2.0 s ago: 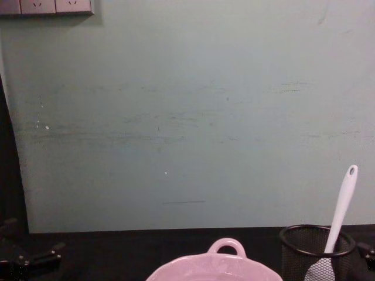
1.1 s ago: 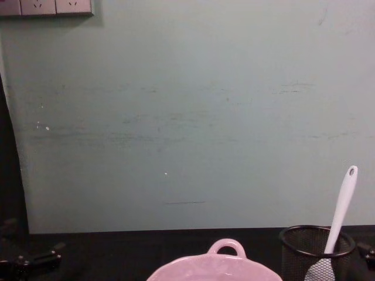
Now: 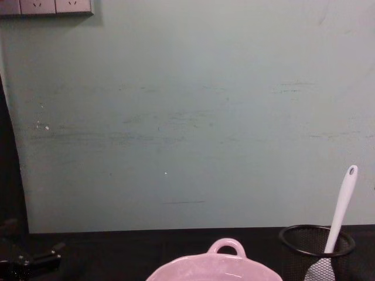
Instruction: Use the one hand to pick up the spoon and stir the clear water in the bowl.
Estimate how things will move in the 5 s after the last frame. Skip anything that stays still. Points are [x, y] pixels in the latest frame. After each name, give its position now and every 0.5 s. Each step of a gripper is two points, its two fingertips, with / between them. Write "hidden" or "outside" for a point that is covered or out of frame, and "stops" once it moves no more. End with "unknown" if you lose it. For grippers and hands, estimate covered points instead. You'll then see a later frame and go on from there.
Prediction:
white silicone spatula: [332, 240] [332, 240] [332, 240] [332, 240] [330, 241] [339, 207] [319, 163] [274, 110] [230, 185] [224, 232] [190, 242]
robot's right gripper: outside [349, 180]/outside [333, 175]/[363, 195] [336, 178]/[359, 193] [345, 182]/[353, 188] [354, 158]/[358, 160] [356, 68]/[361, 68] [284, 38]/[287, 39] [230, 112]/[234, 110] [223, 164]/[227, 161] [189, 178]/[193, 175]

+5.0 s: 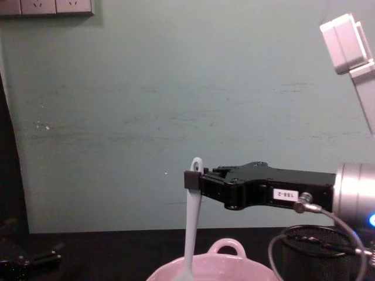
white silicone spatula: [190, 242] [218, 229] [236, 232] [202, 238] [216, 225] [232, 227] [207, 236] [205, 225] [233, 220] [225, 231] [212, 226]
robot's right gripper: [189, 178]/[193, 175] [208, 164]/[213, 161] [232, 167]/[237, 164] [195, 181]/[200, 178] [208, 165]/[213, 162] [231, 161]/[236, 158] [200, 174]/[205, 172] [200, 158]/[206, 156] [233, 156]/[238, 153] [215, 170]/[220, 167] [198, 166]/[204, 164]

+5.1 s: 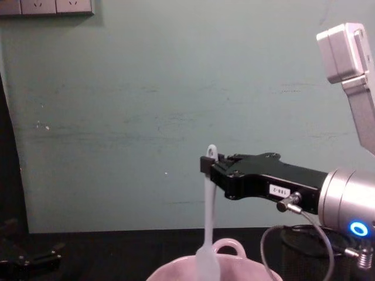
white silicone spatula: [209, 225] [237, 221] [212, 246] [202, 227] [235, 229] [215, 242] [207, 237] [224, 220] [234, 234] [234, 229] [234, 224]
robot's right gripper: [205, 162]/[211, 159] [232, 155]/[237, 153] [208, 180]/[213, 178] [197, 162]/[203, 159] [237, 160]/[243, 157] [215, 184]/[220, 182] [187, 174]/[193, 171] [218, 160]/[224, 158] [230, 168]/[236, 166] [199, 173]/[205, 172] [216, 162]/[222, 160]

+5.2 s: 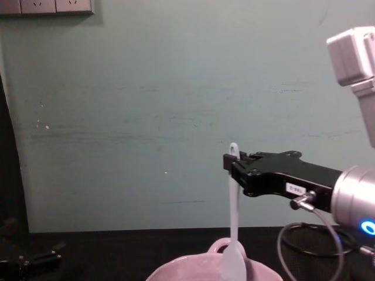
white silicone spatula: [234, 222] [213, 230] [200, 233] [220, 219] [240, 191] [277, 149] [318, 144] [330, 185] [326, 214] [327, 227] [327, 231]
robot's right gripper: [228, 160]/[234, 157] [214, 165]/[219, 163] [193, 164]/[199, 162] [219, 153]/[225, 150] [236, 128]/[242, 127] [290, 64]/[294, 66] [350, 70]/[355, 72] [343, 118]/[348, 119] [338, 147]/[342, 149] [336, 163]/[341, 165] [337, 168]/[341, 170]

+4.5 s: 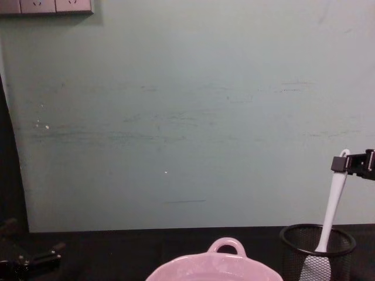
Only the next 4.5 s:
white silicone spatula: [327, 227] [327, 231] [326, 235] [328, 233] [330, 231] [331, 231] [328, 234] [326, 237] [329, 241] [330, 242]
robot's right gripper: [336, 163]/[341, 165] [337, 168]/[341, 170] [336, 174]/[340, 176] [339, 175]/[343, 176] [344, 169]/[348, 171] [339, 166]/[344, 167] [335, 173]/[339, 175] [328, 170]/[342, 176] [321, 167]/[348, 179] [329, 191]/[364, 183]

